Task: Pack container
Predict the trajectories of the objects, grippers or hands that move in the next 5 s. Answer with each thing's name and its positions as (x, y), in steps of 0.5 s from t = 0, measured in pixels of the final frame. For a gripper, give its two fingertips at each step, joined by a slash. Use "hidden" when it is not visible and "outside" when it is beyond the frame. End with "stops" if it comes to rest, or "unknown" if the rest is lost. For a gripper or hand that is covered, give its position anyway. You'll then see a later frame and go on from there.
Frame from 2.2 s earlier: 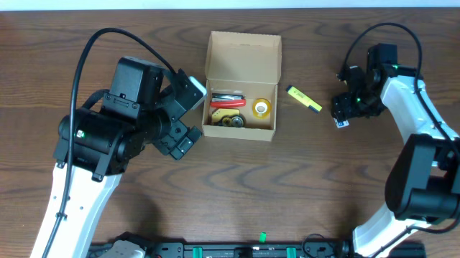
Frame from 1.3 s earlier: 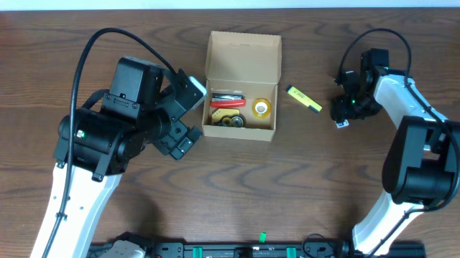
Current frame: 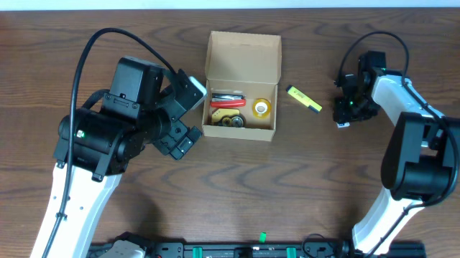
small blue and white box: (342, 120) (340, 120) (331, 97) (285, 81) (253, 107) (259, 124) (259, 124) (258, 125) (257, 126) hidden hidden
robot's right gripper: (336, 118)/(348, 117) (334, 119)/(342, 119) (333, 88)/(340, 87) (272, 81)/(279, 79) (246, 105)/(254, 104) (256, 122)/(264, 121) (260, 117)/(268, 116) (260, 117)/(266, 112) (256, 122)/(260, 113) (259, 130)/(261, 121) (257, 128)/(259, 113)

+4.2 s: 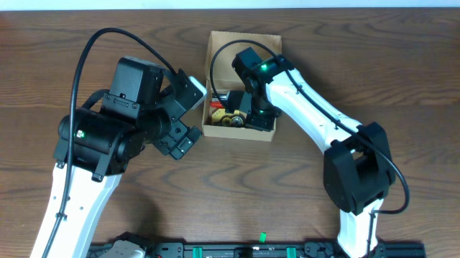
robot's right gripper: (259, 129)/(262, 121) (258, 132)/(261, 117) (255, 117)/(259, 102) (269, 67)/(283, 55) (319, 69)/(336, 62) (306, 99)/(320, 92) (301, 100)/(315, 91) (300, 104)/(314, 95) (303, 105)/(311, 99) stops

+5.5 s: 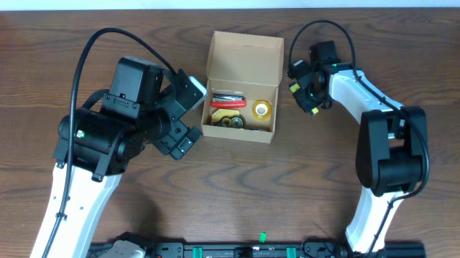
yellow highlighter: (304, 99) (306, 89) (285, 85) (263, 82) (247, 90) (240, 97) (237, 98) (235, 99) stops
robot's right gripper: (303, 102)/(307, 99) (305, 91)/(310, 89) (316, 41)/(322, 38) (256, 68)/(261, 62) (248, 91)/(250, 85) (241, 104)/(242, 98) (240, 104)/(240, 98) (237, 101)/(238, 96) (237, 104)/(238, 92) (235, 86)/(235, 86) (292, 60)/(292, 60)

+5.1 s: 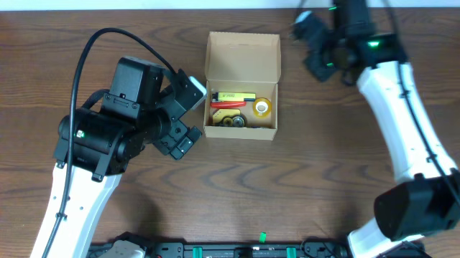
robot's left gripper: (165, 101)/(195, 132) (165, 102)/(194, 133) (161, 114)/(191, 144) (159, 113)/(189, 144) (160, 114)/(191, 143) (182, 101)/(212, 130) (192, 50)/(193, 51) (162, 12)/(163, 12) (155, 23)/(155, 23) (182, 41)/(182, 41) (202, 55)/(203, 55)
robot's right gripper: (311, 56)/(311, 56) (353, 47)/(353, 47) (329, 65)/(329, 65) (306, 71)/(314, 65) (297, 77)/(323, 57) (297, 77)/(323, 59) (316, 32)/(316, 32) (308, 39)/(308, 39) (303, 44)/(303, 44) (298, 54)/(298, 54) (285, 60)/(285, 60)

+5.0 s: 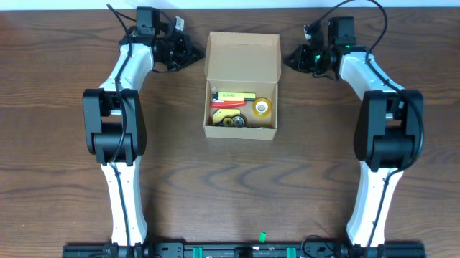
cardboard box with hinged lid: (241, 86) (241, 84) (241, 84) (242, 85) (242, 88) (242, 91) (240, 100) (240, 108) stops
robot's left gripper: (202, 55)/(203, 55) (212, 56)/(212, 56) (210, 41)/(211, 40) (209, 42)/(210, 41) (207, 47)/(208, 47) (206, 45)/(206, 45) (207, 55)/(207, 55) (199, 79)/(200, 79) (199, 90)/(200, 90) (209, 91)/(209, 91) (210, 110)/(210, 110)
robot's right gripper: (285, 60)/(285, 60) (274, 52)/(274, 52) (273, 44)/(273, 44) (271, 43)/(271, 43) (264, 56)/(264, 56) (263, 58)/(263, 58) (254, 56)/(254, 56) (259, 72)/(259, 72) (257, 95)/(257, 95) (268, 119)/(268, 119) (272, 108)/(272, 108)

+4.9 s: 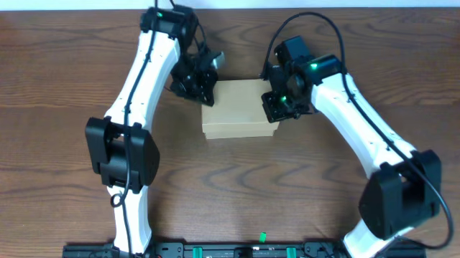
robot's left gripper: (211, 105)/(211, 105) (205, 113)/(206, 114) (205, 120)/(205, 120) (204, 100)/(205, 100) (204, 100)/(205, 100) (206, 99)/(207, 99) (209, 89)/(210, 89) (186, 89)/(192, 91) (165, 100)/(203, 111) (163, 100)/(202, 111) (114, 98)/(162, 109)
robot's right gripper: (269, 115)/(269, 115) (296, 90)/(296, 90) (297, 89)/(297, 89) (278, 114)/(278, 114) (276, 122)/(276, 122) (274, 92)/(274, 92) (273, 48)/(273, 48) (261, 62)/(291, 51) (262, 78)/(294, 72) stops

